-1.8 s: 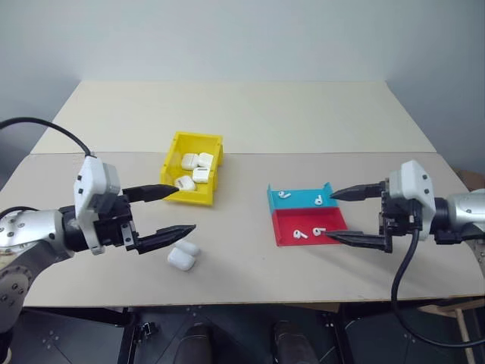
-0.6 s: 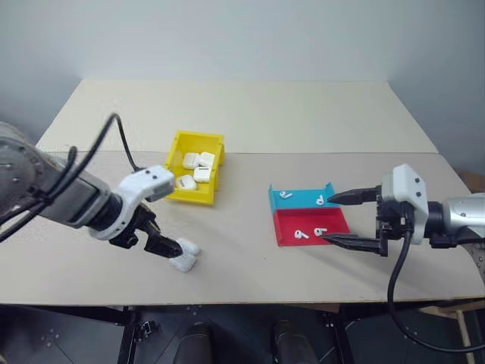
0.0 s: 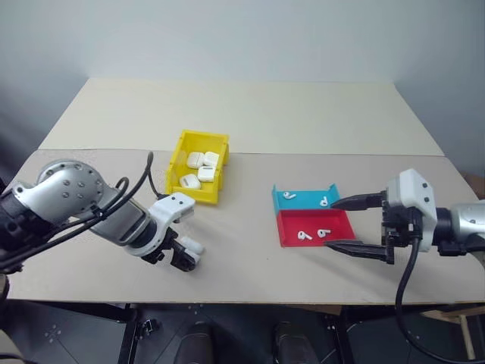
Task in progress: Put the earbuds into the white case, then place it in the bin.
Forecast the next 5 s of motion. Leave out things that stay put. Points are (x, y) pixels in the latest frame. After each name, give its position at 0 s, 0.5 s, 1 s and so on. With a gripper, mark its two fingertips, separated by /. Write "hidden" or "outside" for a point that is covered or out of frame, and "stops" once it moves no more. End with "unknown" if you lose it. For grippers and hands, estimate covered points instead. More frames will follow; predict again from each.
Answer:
white earbud case: (189, 253) (189, 253) (196, 254) (202, 256) (197, 253) (193, 251) (192, 250) (192, 250) (192, 250) (185, 238) (211, 179)
left gripper: (178, 241)/(193, 268) (182, 243)/(198, 268) (186, 245)/(198, 263) (189, 247)/(198, 259) (183, 243)/(194, 260) (176, 238)/(190, 261) (179, 242)/(196, 268) (182, 245)/(199, 272) (182, 246)/(197, 268) (177, 234)/(195, 252) (207, 175)/(223, 202)
right gripper: (330, 206)/(324, 243) (327, 208)/(321, 246) (327, 208)/(320, 246) (327, 209)/(321, 246) (327, 206)/(320, 244) (327, 204)/(319, 242) (325, 206)/(317, 243) (325, 208)/(317, 245) (326, 210)/(318, 248) (328, 206)/(321, 244) (334, 183)/(326, 219)

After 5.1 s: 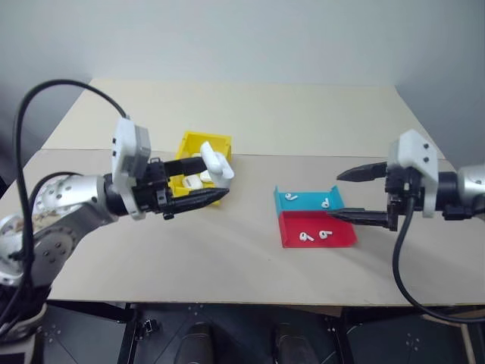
white earbud case: (218, 165) (212, 167) (213, 176) (217, 185) (217, 189) (219, 191) (220, 190) (233, 173) (245, 162) (251, 166) (252, 167)
white earbud: (306, 237) (306, 237) (305, 236) (304, 236) (303, 236) (301, 236) (304, 224) (302, 146) (271, 136) (259, 137) (257, 136)
left gripper: (215, 162)/(230, 190) (210, 162)/(225, 197) (211, 169)/(227, 208) (215, 176)/(231, 217) (216, 180)/(232, 221) (217, 182)/(233, 224) (218, 180)/(234, 222) (232, 167)/(247, 204) (244, 159)/(258, 192) (249, 162)/(261, 197) (250, 164)/(261, 194)
right gripper: (336, 178)/(327, 213) (323, 171)/(313, 202) (314, 184)/(309, 208) (311, 212)/(310, 230) (305, 226)/(303, 241) (300, 232)/(298, 241) (303, 221)/(302, 228) (300, 143)/(296, 150) (267, 132)/(263, 141) (256, 134)/(251, 141) (253, 133)/(248, 140)

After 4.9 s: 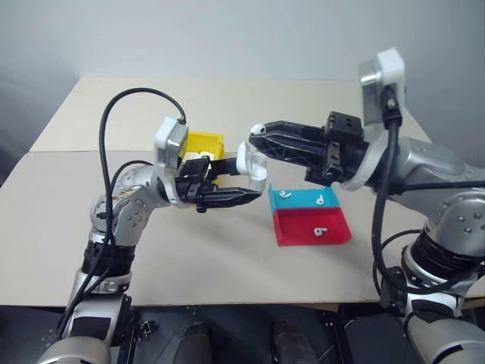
white earbud case: (252, 167) (252, 167) (256, 169) (261, 170) (261, 166) (252, 155) (233, 163) (267, 168) (259, 169) (251, 171) (245, 173)
white earbud: (258, 134) (256, 142) (260, 151) (268, 156) (266, 155) (258, 146) (241, 152) (272, 155) (264, 157) (255, 159) (249, 161)
left gripper: (250, 164)/(261, 194) (250, 164)/(261, 195) (253, 166)/(264, 197) (258, 167)/(267, 198) (258, 163)/(269, 194) (249, 153)/(262, 184) (230, 159)/(245, 194) (263, 162)/(277, 200) (255, 164)/(269, 201) (247, 167)/(262, 202) (242, 169)/(257, 203)
right gripper: (253, 131)/(249, 139) (252, 139)/(247, 147) (257, 147)/(252, 156) (264, 150)/(259, 160) (264, 141)/(257, 160) (301, 111)/(289, 134) (289, 154)/(282, 177) (283, 179)/(281, 191) (282, 182)/(280, 194) (280, 185)/(279, 197) (279, 188)/(278, 199)

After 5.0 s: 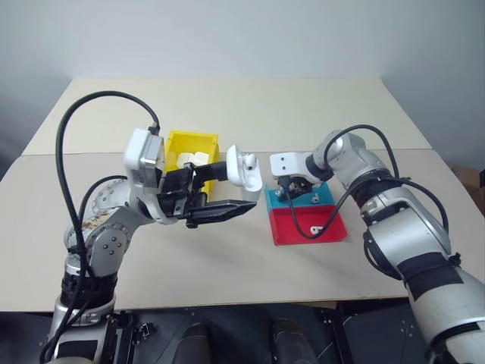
white earbud case: (245, 173) (243, 172) (242, 172) (254, 175) (267, 177) (272, 174) stops
white earbud: (249, 161) (248, 160) (247, 159) (260, 164) (273, 166) (276, 163) stops
white earbud: (280, 193) (280, 193) (282, 184) (312, 152) (315, 153) (291, 162) (287, 167) (283, 168) (281, 170) (279, 175) (281, 178)
left gripper: (242, 169)/(257, 203) (240, 169)/(255, 203) (239, 168)/(255, 203) (251, 171)/(266, 207) (264, 173)/(277, 209) (268, 170)/(281, 205) (271, 171)/(284, 205) (271, 170)/(283, 204) (270, 170)/(282, 203) stops
right gripper: (279, 188)/(278, 199) (278, 190)/(278, 197) (280, 181)/(279, 186) (310, 148)/(308, 155) (314, 146)/(311, 157) (291, 153)/(288, 164) (286, 159)/(283, 171) (283, 160)/(279, 172) (281, 160)/(276, 174) (275, 161)/(276, 189) (281, 160)/(286, 189)

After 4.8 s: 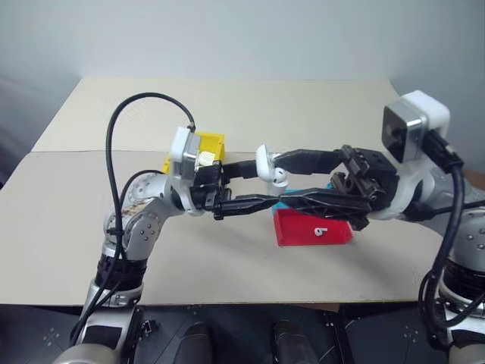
white earbud case: (272, 171) (275, 175) (279, 181) (282, 189) (284, 195) (284, 193) (286, 193) (286, 193) (265, 169) (236, 145) (214, 134)
white earbud: (276, 160) (279, 165) (283, 171) (286, 179) (288, 185) (288, 182) (289, 182) hidden hidden hidden hidden
white earbud: (280, 177) (282, 180) (285, 185) (288, 194) (290, 199) (290, 196) (292, 196) hidden hidden hidden hidden
left gripper: (269, 167)/(280, 199) (272, 171)/(283, 203) (275, 175)/(286, 207) (278, 181)/(288, 214) (280, 186)/(290, 218) (280, 184)/(290, 216) (281, 184)/(292, 215) (280, 182)/(291, 212) (261, 162)/(271, 192) (231, 140)/(245, 166) (206, 132)/(226, 147)
right gripper: (273, 161)/(279, 197) (294, 159)/(296, 177) (306, 159)/(305, 163) (284, 168)/(284, 172) (267, 172)/(268, 177) (267, 165)/(267, 170) (251, 170)/(252, 174) (269, 172)/(270, 177) (305, 121)/(305, 126) (322, 175)/(322, 178) (319, 179)/(320, 183)

